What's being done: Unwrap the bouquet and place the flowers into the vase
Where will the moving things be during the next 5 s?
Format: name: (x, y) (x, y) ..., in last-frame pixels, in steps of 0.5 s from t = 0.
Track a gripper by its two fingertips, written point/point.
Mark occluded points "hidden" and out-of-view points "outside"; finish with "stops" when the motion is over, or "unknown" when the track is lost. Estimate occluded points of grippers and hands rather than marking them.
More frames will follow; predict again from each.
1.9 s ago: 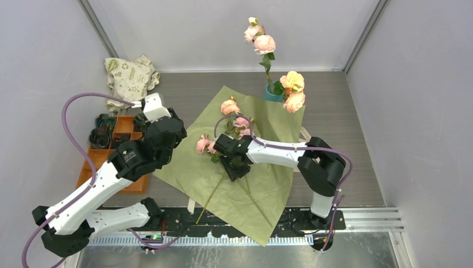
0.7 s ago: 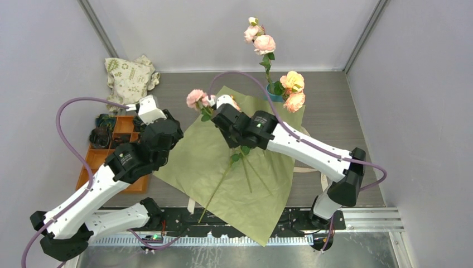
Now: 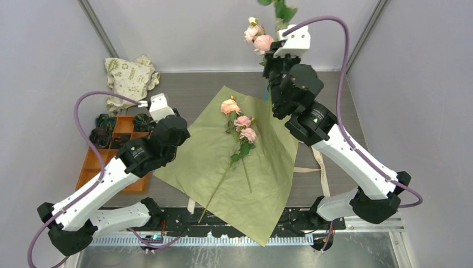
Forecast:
pink rose stem: (280, 21) (301, 25) (297, 19) (298, 27) (303, 31) (304, 30) (304, 31) (299, 41) (291, 49) stops
yellow and peach rose stem: hidden (288, 92) (285, 96) (281, 102) (281, 102) (281, 106) (281, 109) (278, 105) (274, 94) (287, 91) (287, 91)
robot's left gripper: (178, 124)/(184, 122) (187, 125)/(193, 123) (188, 123)/(193, 121) (188, 122)/(193, 121) (188, 124)/(193, 122) (190, 124)/(194, 123) (191, 125)/(195, 123) (192, 124)/(197, 123) (195, 126)/(199, 125) (210, 130)/(213, 130) (230, 143)/(236, 142)
robot's right gripper: (272, 45)/(275, 45) (309, 4)/(311, 5) outside/(302, 0) (302, 13)/(304, 14) (303, 26)/(305, 27) (300, 36)/(302, 37) (294, 39)/(306, 43) (293, 40)/(312, 45) (304, 36)/(326, 42) (331, 38)/(353, 46) (306, 64)/(322, 67)

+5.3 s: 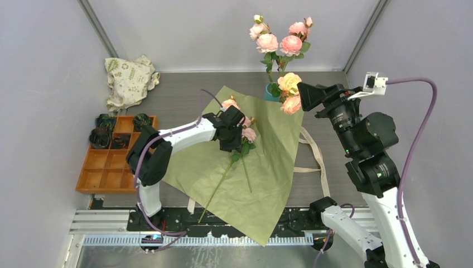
long pink rose stem: (234, 154) (232, 155) (228, 144) (223, 95) (224, 38) (245, 20) (251, 23) (245, 26) (245, 34) (254, 49) (259, 54)
robot's left gripper: (231, 151)/(239, 151) (232, 156)/(234, 156) (230, 144)/(231, 144) (224, 101)/(225, 101) (218, 31)/(219, 31) (240, 1)/(241, 1) (242, 9)/(243, 8) (247, 28)/(248, 28) (252, 44)/(254, 44) (259, 57)/(264, 57) (262, 74)/(268, 75)
robot's right gripper: (300, 82)/(316, 84) (299, 89)/(315, 91) (300, 91)/(316, 93) (301, 92)/(317, 95) (303, 95)/(319, 97) (304, 96)/(321, 98) (303, 96)/(321, 98) (303, 96)/(321, 99) (301, 97)/(319, 100) stops

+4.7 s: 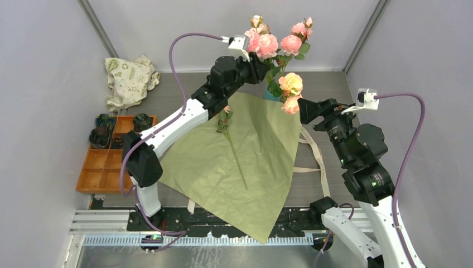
peach rose stem: (227, 130) (227, 130) (227, 130) (227, 130) (227, 130) (227, 130) (227, 130) (225, 130) (213, 100) (228, 71) (275, 44)
robot's left gripper: (262, 64)/(269, 65) (252, 87)/(258, 89) (197, 82)/(205, 82) (138, 103)/(147, 99) (124, 111)/(133, 106) (130, 114)/(138, 110) (136, 114)/(144, 110) (137, 115)/(144, 112) (136, 116)/(143, 113) (140, 115)/(146, 113) (151, 114)/(157, 112)
robot's right gripper: (299, 98)/(318, 101) (299, 97)/(318, 100) (282, 46)/(301, 46) (175, 106)/(195, 94) (206, 147)/(220, 141) (220, 131)/(233, 128) (221, 129)/(231, 127) (225, 129)/(226, 128) (220, 114)/(221, 114) (224, 59)/(226, 58) (293, 22)/(295, 22)

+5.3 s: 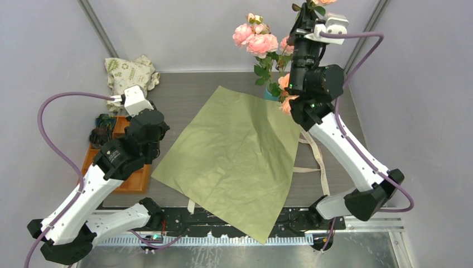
peach rose stem: (306, 27) (313, 28) (308, 31) (305, 35) (301, 41) (298, 46) (298, 50) (299, 54) stops
yellow and peach rose stem: (287, 92) (285, 92) (281, 93) (274, 93) (273, 93) (265, 89) (263, 87) (268, 90) (279, 93) (285, 93) (285, 93)
robot's left gripper: (154, 114)/(159, 112) (155, 113)/(160, 111) (157, 113)/(162, 111) (161, 113)/(166, 112) (163, 114)/(168, 113) (166, 114)/(171, 113) (168, 114)/(172, 112) (170, 115)/(175, 113) (175, 116)/(179, 114) stops
robot's right gripper: (307, 3)/(310, 3) (314, 13)/(316, 13) (301, 34)/(303, 35) (297, 47)/(299, 47) (292, 56)/(294, 57) (288, 61)/(289, 62) (279, 65)/(292, 67) (275, 59)/(299, 63) (303, 50)/(328, 60) (353, 61)/(375, 82) (378, 71)/(393, 96)

